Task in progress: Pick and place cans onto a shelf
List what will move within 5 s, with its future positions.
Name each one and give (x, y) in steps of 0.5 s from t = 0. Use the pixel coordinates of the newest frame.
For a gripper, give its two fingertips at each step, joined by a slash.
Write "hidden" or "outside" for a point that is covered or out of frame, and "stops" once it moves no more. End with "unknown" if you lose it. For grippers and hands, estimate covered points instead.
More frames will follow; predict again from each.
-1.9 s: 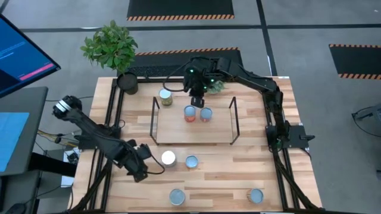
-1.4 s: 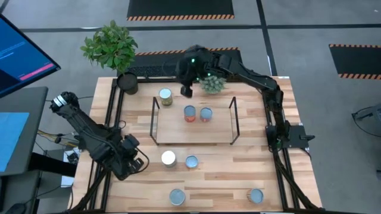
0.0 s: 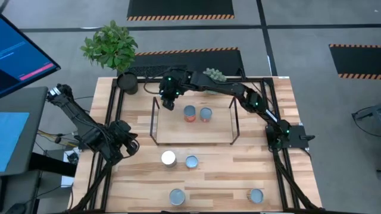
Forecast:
robot's right gripper: (161, 100)/(162, 98) (163, 98)/(163, 96) (163, 97)/(163, 94) (163, 102)/(165, 96) (163, 103)/(165, 97) (165, 102)/(165, 99) (162, 99)/(162, 99) (165, 97)/(165, 97) (163, 110)/(163, 110) (163, 116)/(163, 116) (162, 120)/(162, 119)

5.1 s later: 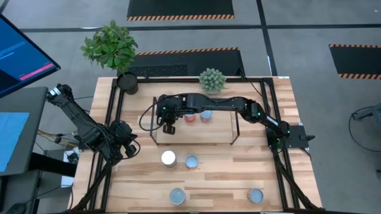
robot's left gripper: (138, 137)/(138, 137) (138, 137)/(138, 137) (138, 137)/(138, 137) (140, 140)/(140, 140) (152, 153)/(152, 153) (166, 148)/(166, 148) (171, 141)/(171, 141) (174, 160)/(174, 164) (168, 156)/(168, 163) (168, 159)/(168, 166) (167, 160)/(167, 166)
robot's right gripper: (162, 121)/(162, 119) (162, 122)/(162, 118) (161, 119)/(162, 113) (174, 124)/(176, 118) (193, 131)/(196, 127) (213, 128)/(215, 123) (215, 126)/(216, 120) (202, 130)/(203, 124) stops

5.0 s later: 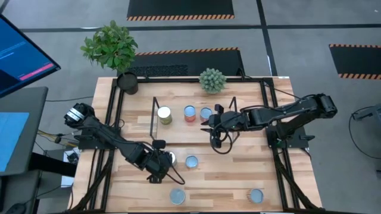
teal-label can: (169, 159) (173, 158) (175, 153) (170, 142) (166, 134) stops
robot's left gripper: (167, 160)/(167, 166) (168, 162)/(168, 163) (176, 158)/(176, 158) (170, 139)/(170, 139) (168, 137)/(168, 137) (167, 136)/(168, 137) (166, 134)/(166, 136) (166, 132)/(166, 134) (168, 132)/(169, 133) (171, 152)/(171, 153) (166, 144)/(167, 145)

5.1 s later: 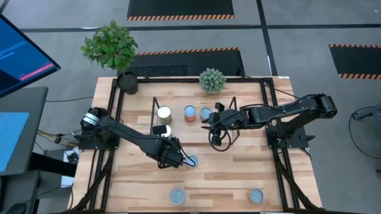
robot's left gripper: (166, 143)/(167, 144) (164, 137)/(164, 138) (168, 145)/(169, 147) (172, 178)/(173, 180) (173, 187)/(175, 191) (175, 189)/(177, 194) (175, 191)/(177, 196) (178, 180)/(178, 180) (181, 143)/(181, 143) (181, 127)/(181, 127) (181, 124)/(181, 124)
robot's right gripper: (201, 127)/(202, 122) (201, 127)/(202, 121) (201, 127)/(202, 121) (205, 124)/(206, 119) (205, 127)/(206, 122) (205, 127)/(206, 122) (205, 127)/(206, 122) (205, 127)/(206, 122) (205, 127)/(206, 122) (209, 117)/(211, 112) (216, 107)/(218, 102)

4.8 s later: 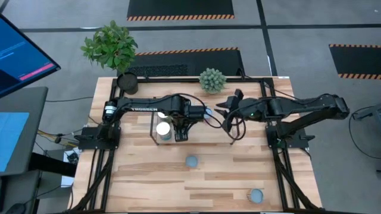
robot's left gripper: (181, 126)/(181, 126) (181, 123)/(181, 123) (181, 120)/(181, 122) (182, 119)/(182, 121) (192, 122)/(193, 124) (191, 121)/(192, 124) (186, 122)/(187, 125) (189, 111)/(189, 113) (186, 106)/(187, 108) (178, 105)/(179, 107) (182, 107)/(183, 109)

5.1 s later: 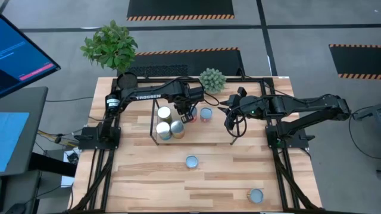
robot's left gripper: (183, 107)/(184, 109) (183, 106)/(184, 109) (193, 108)/(194, 110) (189, 145)/(188, 147) (189, 151)/(189, 154) (186, 134)/(186, 134) (167, 131)/(167, 131) (165, 136)/(166, 136) (163, 134)/(163, 134) (163, 130)/(163, 131) (164, 130)/(164, 131)
robot's right gripper: (217, 108)/(219, 103) (217, 108)/(219, 103) (226, 103)/(228, 98) (235, 102)/(238, 98) (238, 115)/(240, 111) (249, 147)/(248, 141) (256, 159)/(256, 154) (258, 180)/(257, 174) (256, 192)/(256, 186) (256, 195)/(256, 188) (252, 188)/(252, 187)

